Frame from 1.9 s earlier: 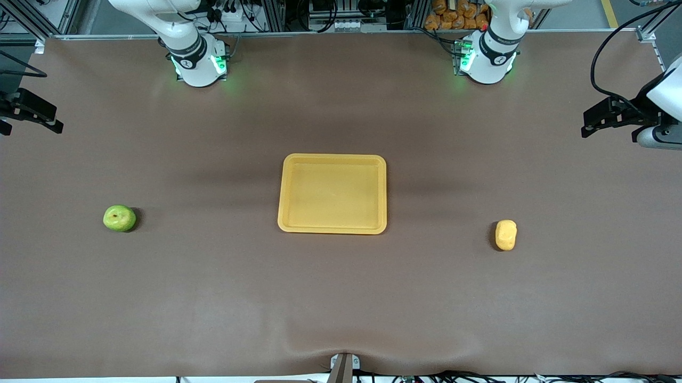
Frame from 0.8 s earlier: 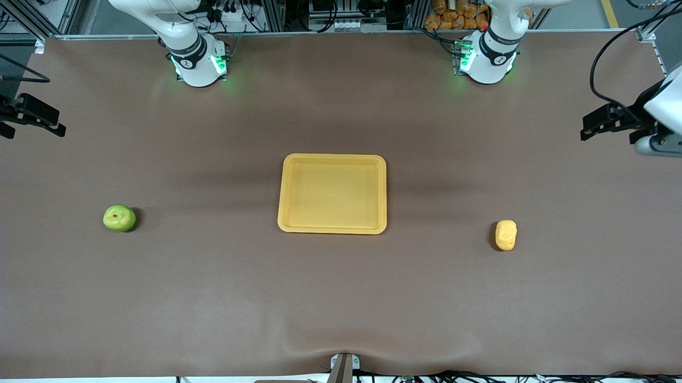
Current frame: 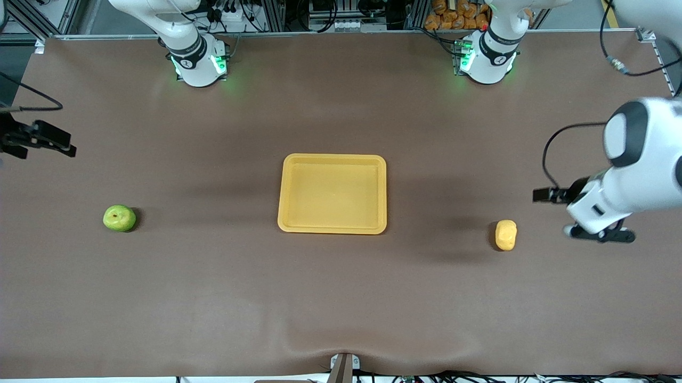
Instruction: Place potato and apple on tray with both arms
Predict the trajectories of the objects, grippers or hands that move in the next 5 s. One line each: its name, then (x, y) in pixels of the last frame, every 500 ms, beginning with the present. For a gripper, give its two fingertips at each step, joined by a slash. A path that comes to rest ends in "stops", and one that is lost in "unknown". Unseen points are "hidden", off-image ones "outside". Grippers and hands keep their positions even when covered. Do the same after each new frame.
yellow potato: (506, 235) (506, 235) (506, 235) (507, 238) (478, 228) hidden hidden hidden hidden hidden hidden
green apple: (119, 218) (119, 218) (119, 218) (119, 218) (119, 218) (119, 218) (119, 218) (119, 218) (119, 218) (118, 210) (143, 204)
robot's left gripper: (542, 201)/(579, 203) (517, 237)/(550, 237) (498, 238)/(527, 238) (502, 241)/(521, 241) (477, 235)/(496, 233) (405, 208)/(424, 205) (366, 200)/(384, 196) (360, 201)/(376, 195) (361, 202)/(378, 197) (357, 204)/(383, 196) (388, 220)/(417, 206)
robot's right gripper: (28, 154)/(73, 152) (46, 169)/(88, 167) (50, 174)/(90, 174) (55, 186)/(91, 188) (64, 197)/(96, 201) (80, 205)/(110, 209) (88, 216)/(116, 220) (98, 218)/(125, 222) (103, 218)/(127, 220) (103, 211)/(128, 212) (113, 205)/(139, 208)

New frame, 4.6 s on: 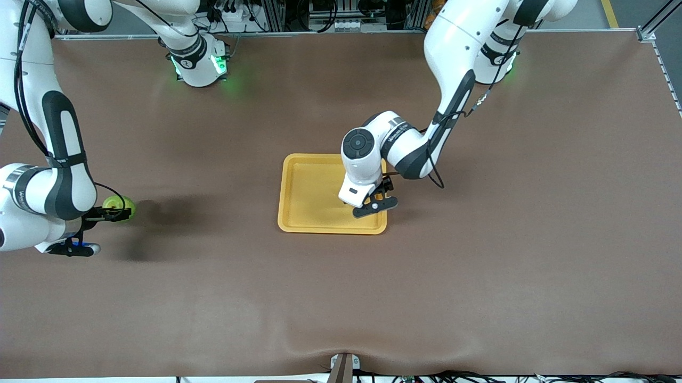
green apple: (118, 209) (148, 203) (178, 197) (215, 193) (259, 193) (279, 195) (293, 197) stops
robot's left gripper: (358, 205)/(385, 197) (405, 225)/(435, 210) (492, 234)/(526, 219) (578, 212)/(617, 199) (585, 168)/(628, 163) (585, 147)/(630, 149) (589, 130)/(637, 133) (591, 135)/(639, 138) (587, 135)/(634, 138) (585, 140)/(633, 144) (587, 143)/(634, 146)
robot's right gripper: (103, 209)/(128, 211) (116, 205)/(142, 207) (153, 198)/(179, 202) (203, 189)/(229, 196) (244, 192)/(270, 200) (264, 194)/(289, 202) (282, 194)/(305, 202) (286, 194)/(309, 203) (285, 194)/(310, 204) (280, 192)/(307, 203) (245, 203)/(273, 217)

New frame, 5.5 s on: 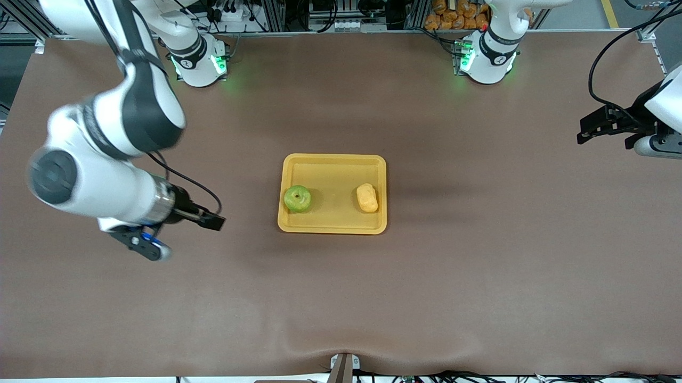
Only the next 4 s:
robot's right gripper: (191, 205)/(221, 221) (122, 180)/(158, 193) (58, 159)/(98, 170) (0, 148)/(43, 150) outside/(44, 138) (7, 128)/(51, 129) (10, 125)/(56, 124) stops

